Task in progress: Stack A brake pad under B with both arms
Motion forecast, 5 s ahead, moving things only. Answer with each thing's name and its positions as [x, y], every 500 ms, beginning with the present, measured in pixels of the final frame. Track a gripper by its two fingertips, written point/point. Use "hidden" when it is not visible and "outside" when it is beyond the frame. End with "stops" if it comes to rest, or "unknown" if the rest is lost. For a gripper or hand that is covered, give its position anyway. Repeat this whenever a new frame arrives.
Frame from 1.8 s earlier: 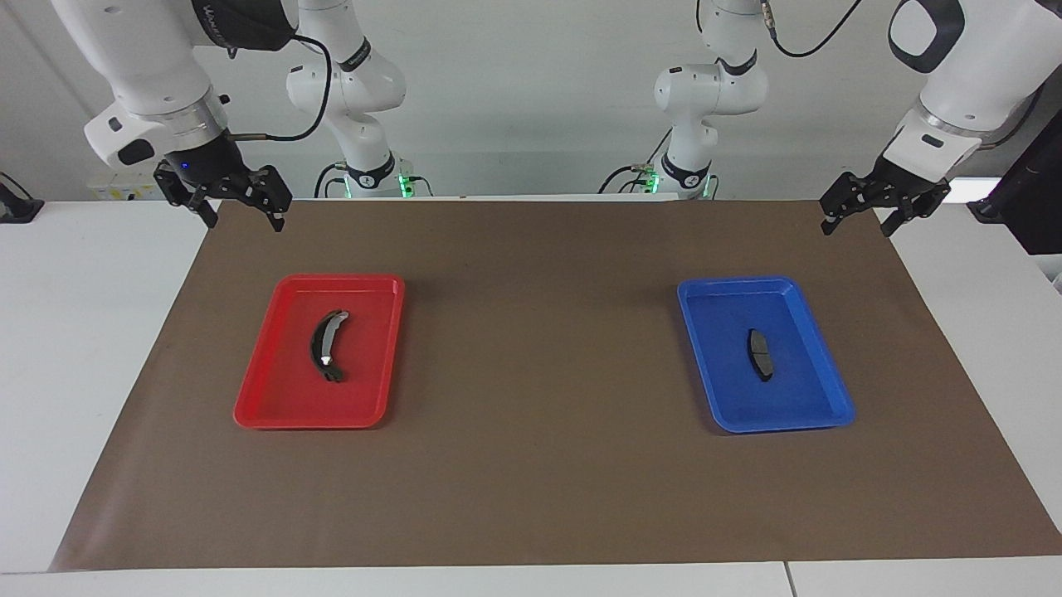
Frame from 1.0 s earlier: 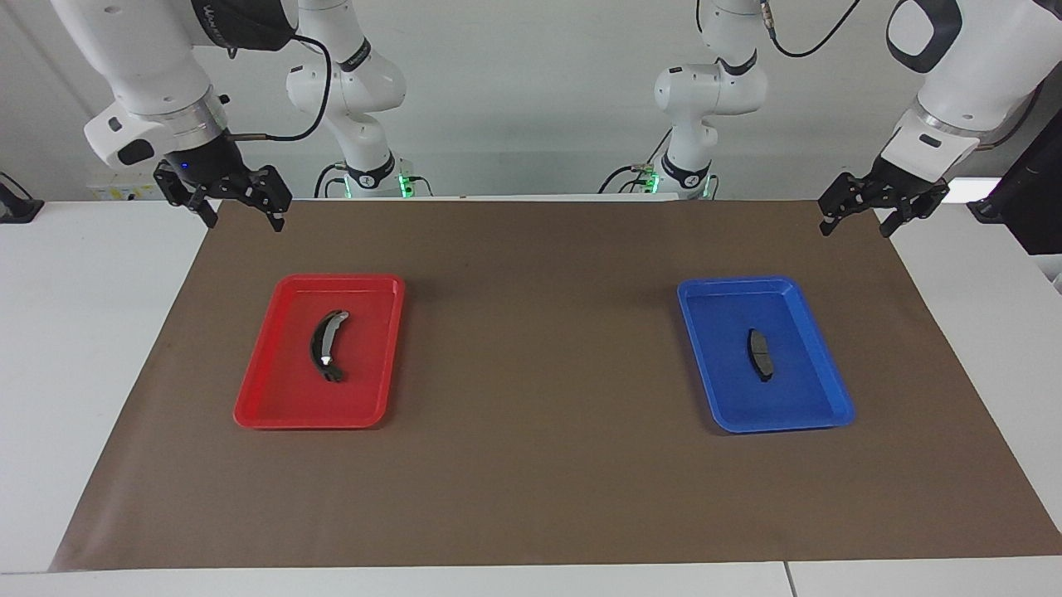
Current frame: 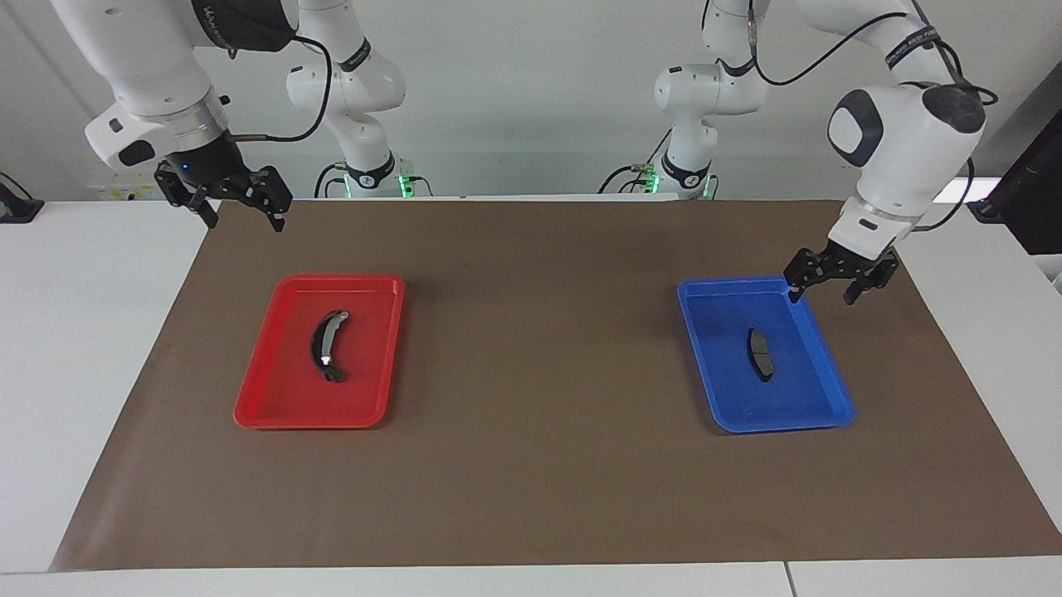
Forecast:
curved black and grey brake shoe: [329, 345] [329, 345] [329, 345] [329, 345] [329, 345] [329, 345] [330, 344] [324, 342] [350, 343] [451, 342] [516, 349]
small dark brake pad: [760, 353] [760, 353] [760, 353] [760, 353] [697, 348] [623, 354] [565, 364] [547, 368] stops
robot's left gripper: [795, 302]/[846, 303] [758, 342]/[803, 343] [747, 349]/[789, 350] [756, 352]/[774, 353] [717, 337]/[736, 338] [610, 349]/[630, 348] [546, 364]/[565, 363] [527, 359]/[566, 358] [599, 361]/[645, 356] [736, 335]/[785, 329] [818, 281]/[870, 276]
robot's right gripper: [214, 223]/[276, 227] [243, 266]/[300, 267] [283, 326]/[332, 325] [296, 347]/[342, 344] [301, 350]/[346, 347] [309, 350]/[343, 347] [315, 349]/[339, 347] [309, 348]/[331, 346] [326, 345]/[348, 344] [431, 341]/[453, 341] [502, 348]/[523, 350]

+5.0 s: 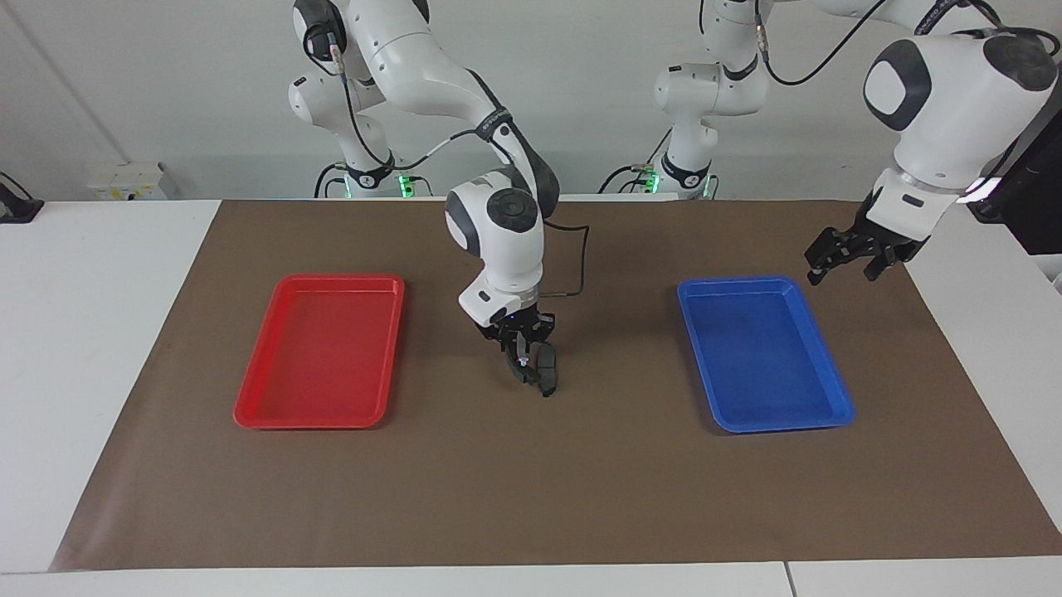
curved black and grey brake shoe: [521, 350] [531, 354] [537, 357] stops
robot's left gripper: [821, 275]/[874, 270] [843, 230]/[897, 227] [853, 224]/[906, 222] stops
robot's right gripper: [504, 349]/[525, 350] [518, 357]/[539, 358] [520, 360]/[541, 361] [524, 362]/[544, 362] [526, 364]/[547, 364] [526, 364]/[547, 364] [526, 364]/[546, 364] [523, 364]/[548, 365] [507, 362]/[554, 364] [403, 355]/[455, 363] [293, 315]/[349, 324]

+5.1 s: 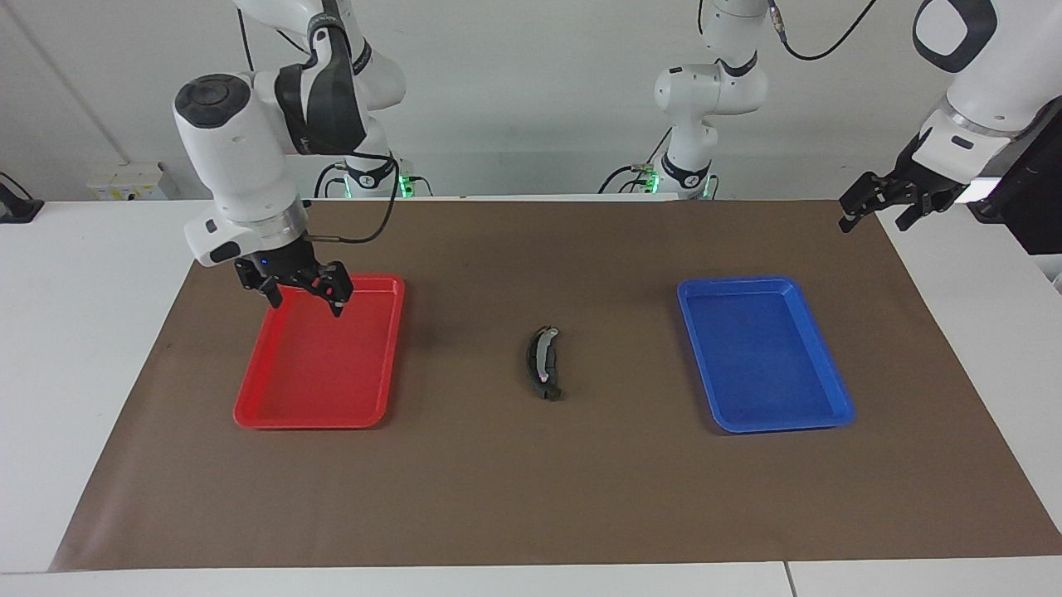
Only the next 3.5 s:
robot's right gripper: [277, 303]/[333, 311] [239, 254]/[294, 263] [220, 221]/[280, 229] [210, 221]/[268, 230] [212, 220]/[271, 229] [220, 221]/[281, 227] stops

